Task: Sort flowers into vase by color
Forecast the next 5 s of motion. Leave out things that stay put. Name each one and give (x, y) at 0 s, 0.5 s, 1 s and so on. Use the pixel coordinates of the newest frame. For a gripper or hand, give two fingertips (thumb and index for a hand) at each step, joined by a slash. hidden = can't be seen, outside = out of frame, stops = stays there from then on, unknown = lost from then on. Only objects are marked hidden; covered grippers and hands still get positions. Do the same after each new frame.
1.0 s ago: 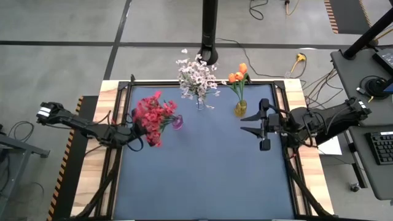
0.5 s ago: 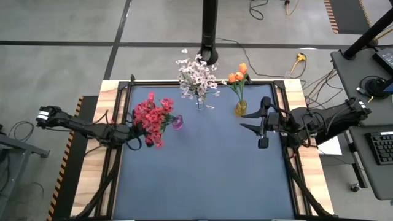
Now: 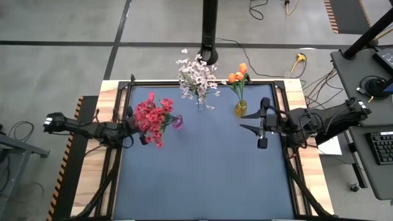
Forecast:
human hand: outside outside outside outside (48, 31)/(53, 34) (36, 95)/(42, 98) (14, 153)/(21, 156) outside outside outside outside
robot's right gripper: (240, 124)/(240, 118) (241, 126)/(241, 121) (252, 124)/(253, 119) stops

